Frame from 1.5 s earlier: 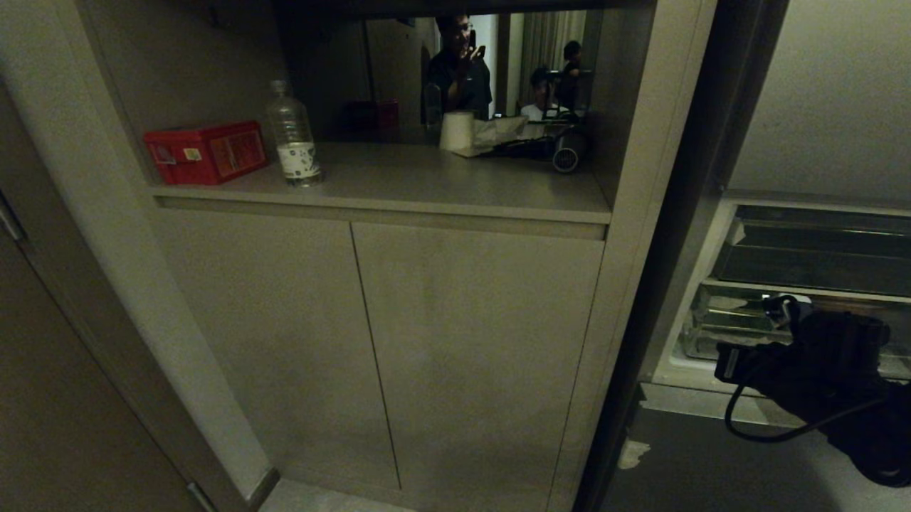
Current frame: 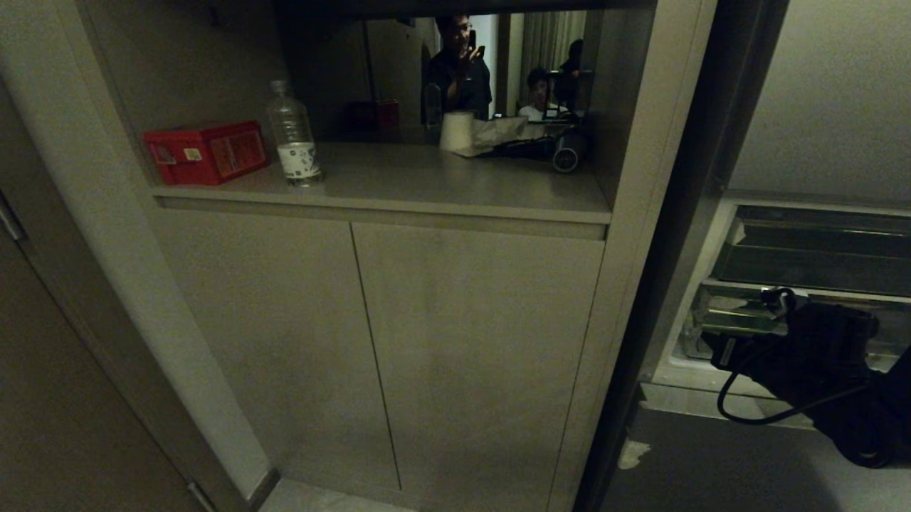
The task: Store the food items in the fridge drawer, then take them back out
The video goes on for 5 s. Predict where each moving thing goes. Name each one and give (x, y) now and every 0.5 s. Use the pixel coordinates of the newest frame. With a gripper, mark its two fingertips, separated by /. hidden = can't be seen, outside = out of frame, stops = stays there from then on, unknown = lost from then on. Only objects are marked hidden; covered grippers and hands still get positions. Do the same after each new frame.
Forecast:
robot's right gripper: (706, 333)/(735, 338) (715, 333)/(726, 335) (696, 322)/(737, 329) (688, 321)/(739, 330) (694, 317)/(750, 329) (691, 313)/(748, 325) (689, 313)/(744, 324) (690, 318)/(709, 322) (693, 320)/(695, 320) (702, 328)/(703, 328) (711, 331)/(712, 331)

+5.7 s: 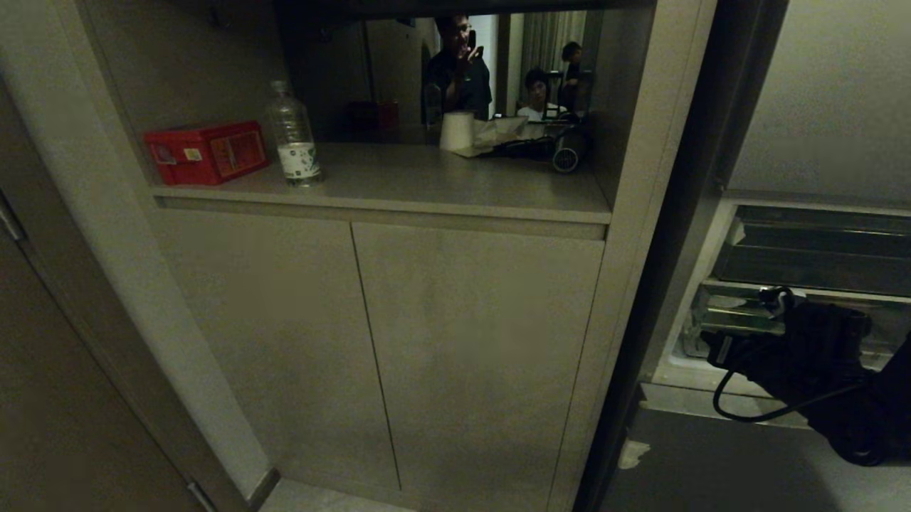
robot's right gripper: (705, 332)/(731, 338) (694, 313)/(739, 321) (687, 318)/(740, 326) (689, 318)/(746, 327) (693, 318)/(752, 328) (691, 314)/(749, 324) (686, 313)/(744, 322) (686, 317)/(721, 322) (687, 319)/(689, 319) (691, 329)/(692, 330) (707, 336)/(709, 336)

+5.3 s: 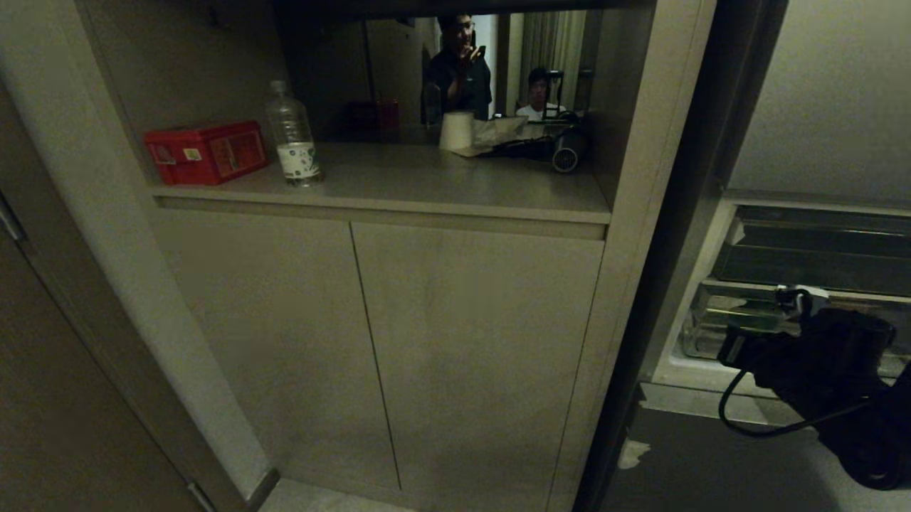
robot's right gripper: (728, 328)/(730, 328) (740, 312)/(741, 312) (745, 293)/(746, 293) (738, 291)/(739, 291) (734, 290)/(736, 290) (731, 293)/(733, 293) (731, 293)/(732, 293) (736, 302)/(737, 302) (762, 305)/(763, 306) (760, 311)/(761, 311) (772, 326)/(774, 326)

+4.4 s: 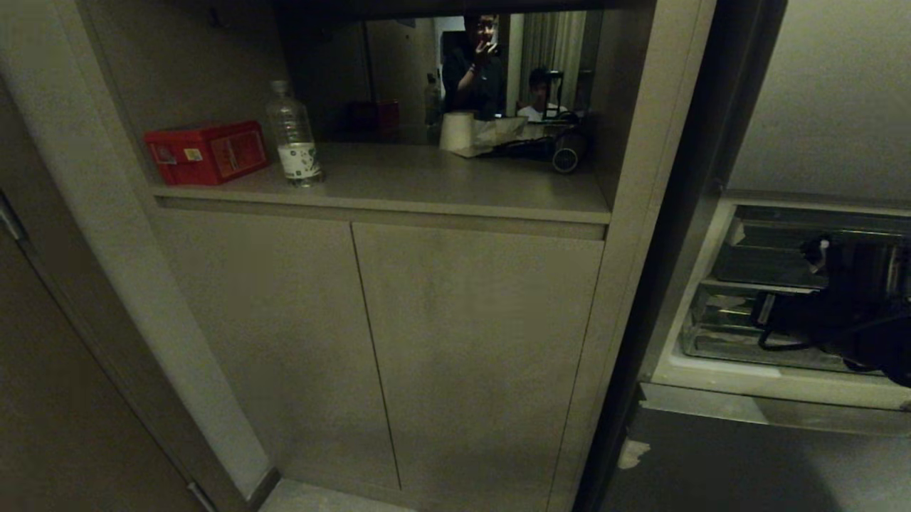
robot's right gripper: (763, 308)/(764, 308) (769, 321)/(770, 322) (772, 330)/(774, 330) (754, 340)/(755, 340) (797, 350)/(798, 350) (813, 347)/(828, 354) (824, 324)/(875, 348) (827, 305)/(889, 331) (826, 301)/(887, 326) (841, 302)/(905, 328) (859, 305)/outside

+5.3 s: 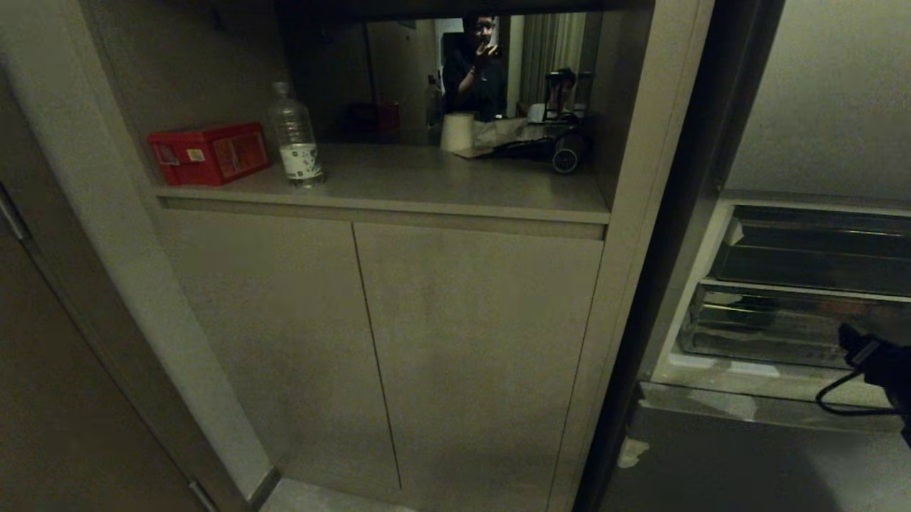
robot's right gripper: (843, 324)/outside (816, 343)/(884, 368) (812, 344)/(879, 368) (804, 354)/(848, 370) (763, 377)/(764, 377) (711, 369)/(712, 369) (717, 332)/(723, 332) (691, 329)/(726, 331) (692, 323)/(741, 328) (699, 312)/(756, 317) (697, 323)/(756, 329)

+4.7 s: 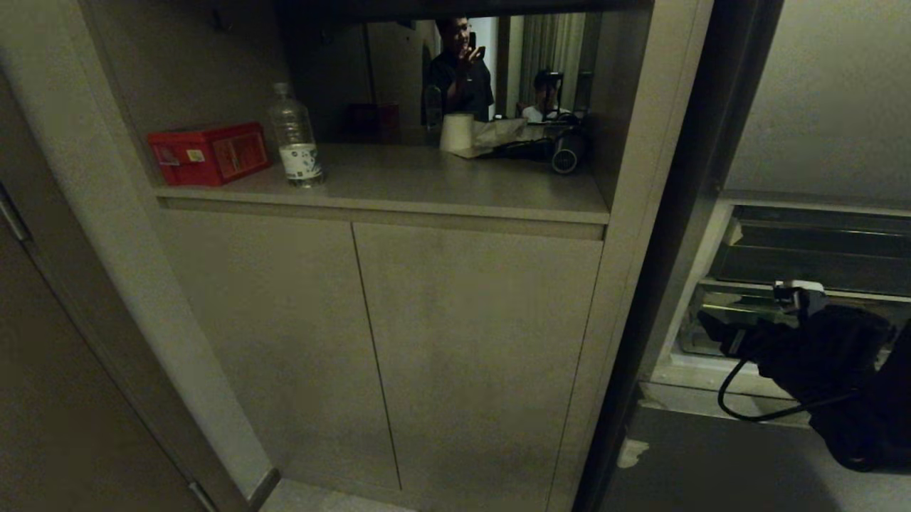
robot's right gripper: (701, 313)/(760, 319) (692, 326)/(752, 333) (688, 330)/(749, 337) (687, 318)/(747, 325) (686, 313)/(746, 319) (686, 309)/(745, 315) (682, 310)/(741, 316) (690, 311)/(716, 314) (693, 311)/(695, 311) (695, 313)/(696, 313) (701, 319)/(703, 319)

